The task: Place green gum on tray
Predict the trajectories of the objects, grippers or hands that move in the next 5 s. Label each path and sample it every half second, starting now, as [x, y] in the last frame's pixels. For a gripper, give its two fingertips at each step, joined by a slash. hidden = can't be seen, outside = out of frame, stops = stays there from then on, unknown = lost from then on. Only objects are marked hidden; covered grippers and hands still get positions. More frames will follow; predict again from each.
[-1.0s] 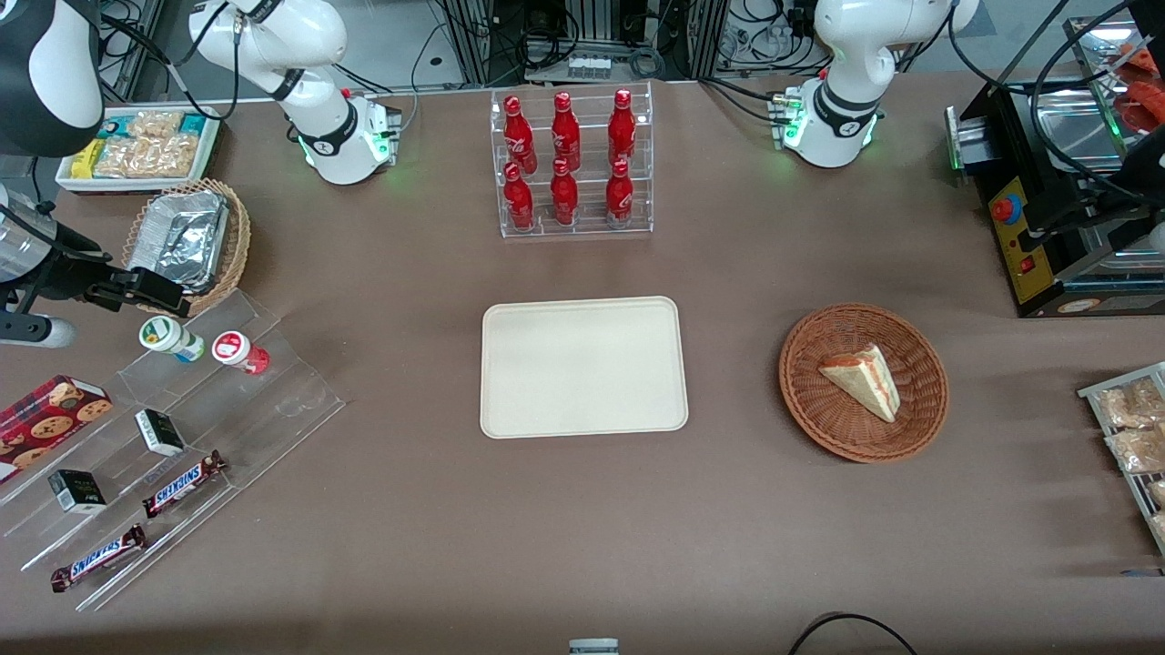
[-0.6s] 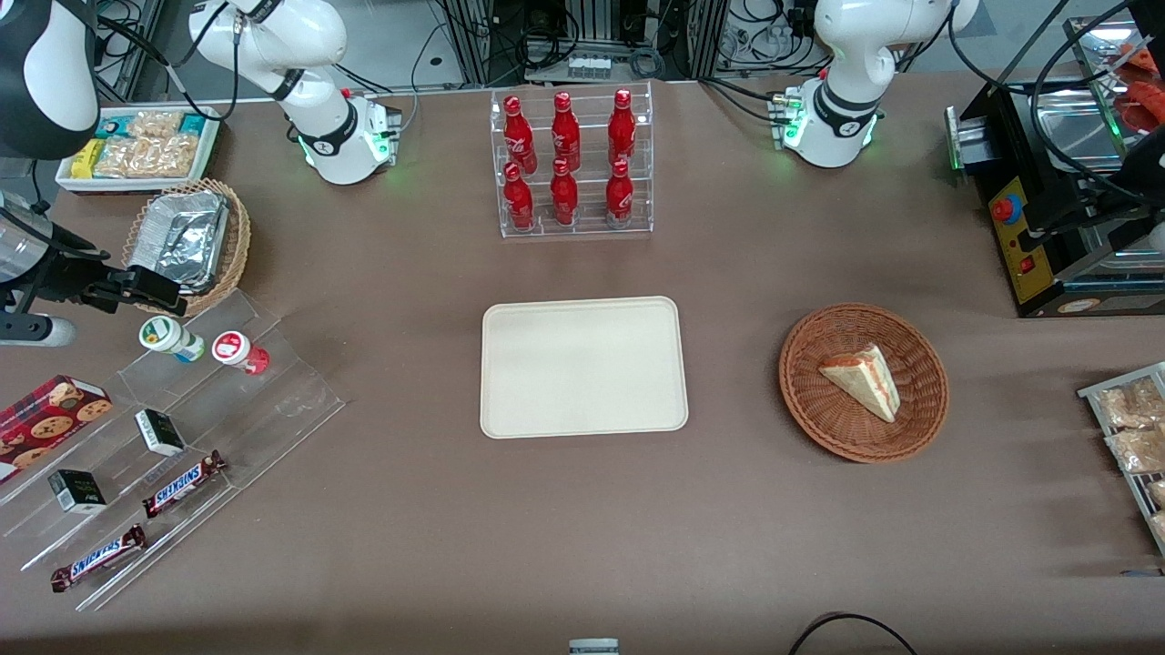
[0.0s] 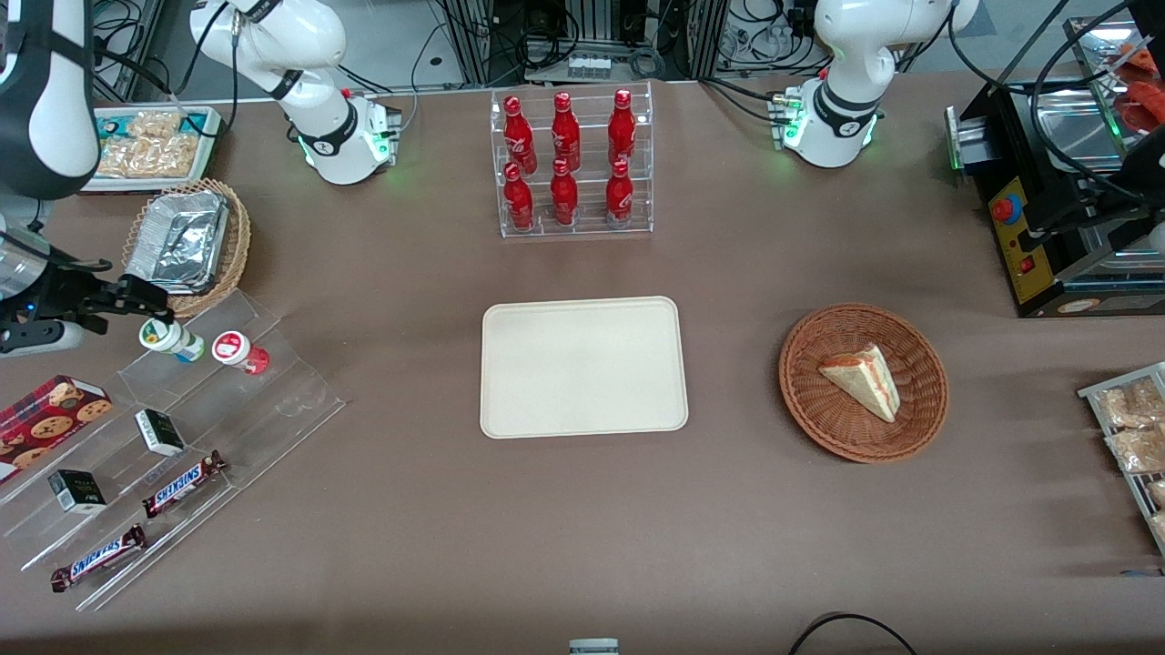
green gum container: [169, 337] [169, 337] [169, 337] [169, 337] [167, 338] [162, 339] [219, 338] [347, 330] hidden [566, 340] [581, 340]
gripper: [109, 329]/[171, 319] [111, 336]/[170, 314] [123, 337]/[178, 313] [125, 345]/[180, 321] [136, 349]/[181, 330] [144, 350]/[178, 335] [153, 346]/[190, 329] [316, 331]/[352, 320] [478, 334]/[513, 329] [542, 338]/[573, 338] [566, 338]/[595, 339]

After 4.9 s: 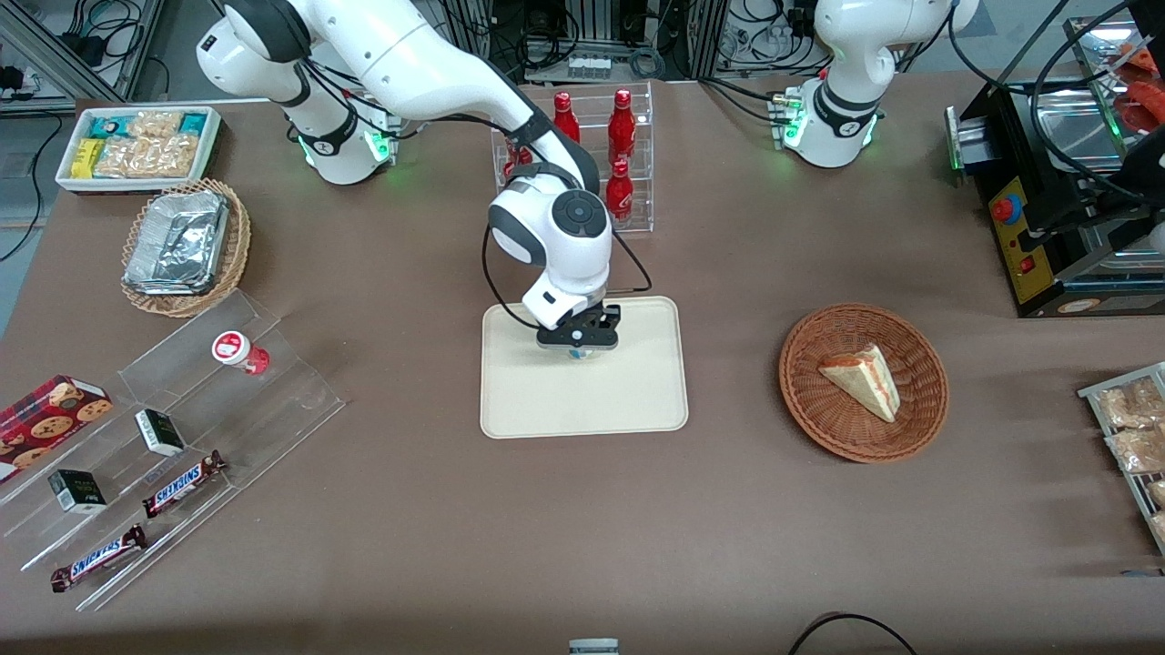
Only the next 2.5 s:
gripper: [564, 338]/[593, 338] [564, 338]/[601, 339] [537, 345]/[588, 350] [382, 325]/[442, 331] [215, 300]/[277, 307] [116, 306]/[181, 305]

